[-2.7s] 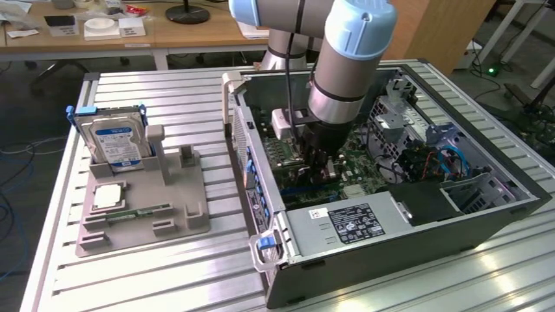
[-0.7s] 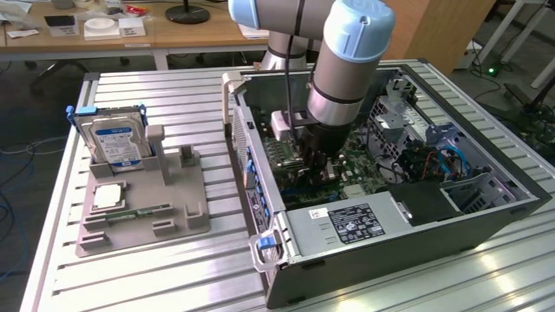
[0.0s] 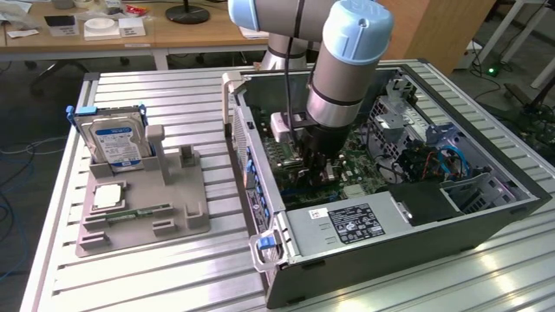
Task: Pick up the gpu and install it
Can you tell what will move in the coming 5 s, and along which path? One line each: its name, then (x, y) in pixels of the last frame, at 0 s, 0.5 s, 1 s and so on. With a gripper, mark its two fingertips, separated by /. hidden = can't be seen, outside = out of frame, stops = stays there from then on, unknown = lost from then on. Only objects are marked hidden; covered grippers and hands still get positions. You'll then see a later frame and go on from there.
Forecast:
gripper: (305, 181)/(308, 188) (304, 181)/(307, 189) (304, 181)/(307, 189) (304, 179)/(308, 190) (306, 175)/(310, 186) (307, 170)/(312, 181) (309, 165)/(314, 176) (310, 161)/(315, 172) (311, 163)/(314, 171) stops

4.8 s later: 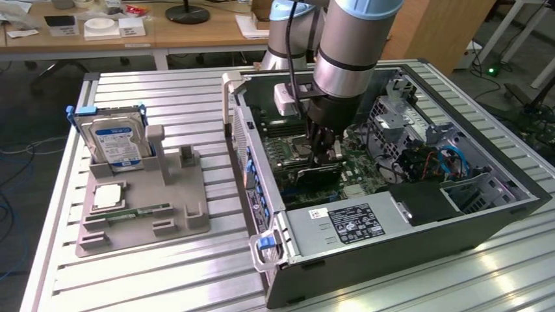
gripper: (313, 166)/(313, 167) (313, 166)/(313, 167) (313, 166)/(313, 167) (311, 167)/(311, 167) (306, 168)/(307, 168) (303, 169)/(303, 169) (297, 170)/(297, 170) (294, 169)/(295, 170) (294, 169)/(294, 169) (290, 169)/(290, 169) (286, 170)/(286, 170)

